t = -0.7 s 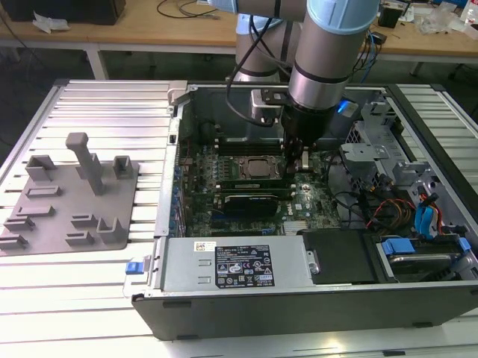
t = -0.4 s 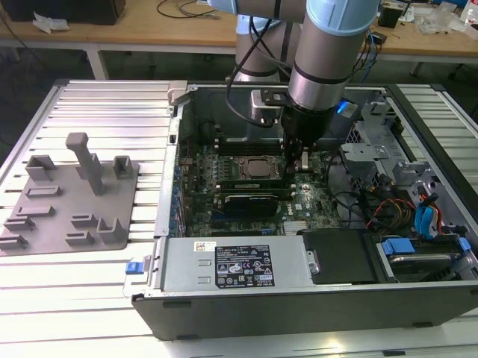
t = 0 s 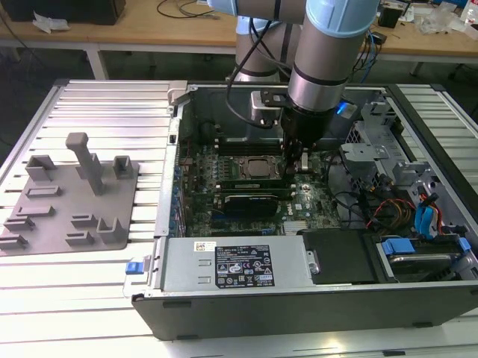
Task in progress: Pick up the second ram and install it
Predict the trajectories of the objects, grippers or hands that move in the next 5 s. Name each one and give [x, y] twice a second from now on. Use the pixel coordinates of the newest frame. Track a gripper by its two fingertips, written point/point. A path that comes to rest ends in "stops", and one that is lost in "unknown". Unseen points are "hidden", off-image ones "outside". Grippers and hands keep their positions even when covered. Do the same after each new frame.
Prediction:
gripper: [284, 187]/[284, 187] [284, 188]/[284, 188] [284, 188]/[284, 188] [284, 188]/[284, 188] [284, 189]/[284, 189] [284, 190]/[284, 190] [285, 184]/[285, 184] [283, 183]/[283, 183] [268, 184]/[268, 184] [254, 184]/[254, 184] [244, 184]/[244, 184]

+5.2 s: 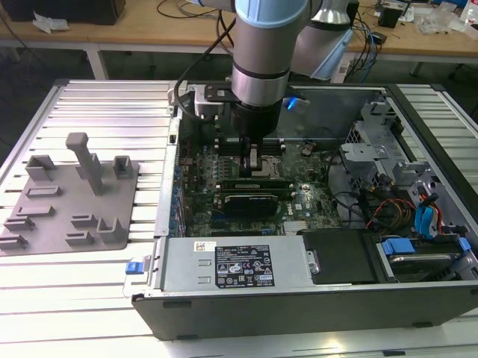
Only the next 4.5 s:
gripper: [242, 185]/[242, 185] [241, 186]/[241, 186] [240, 188]/[240, 188] [240, 189]/[240, 189] [240, 189]/[240, 189] [240, 189]/[240, 189] [241, 180]/[241, 180] [242, 178]/[242, 178] [253, 178]/[253, 178] [260, 178]/[260, 178]

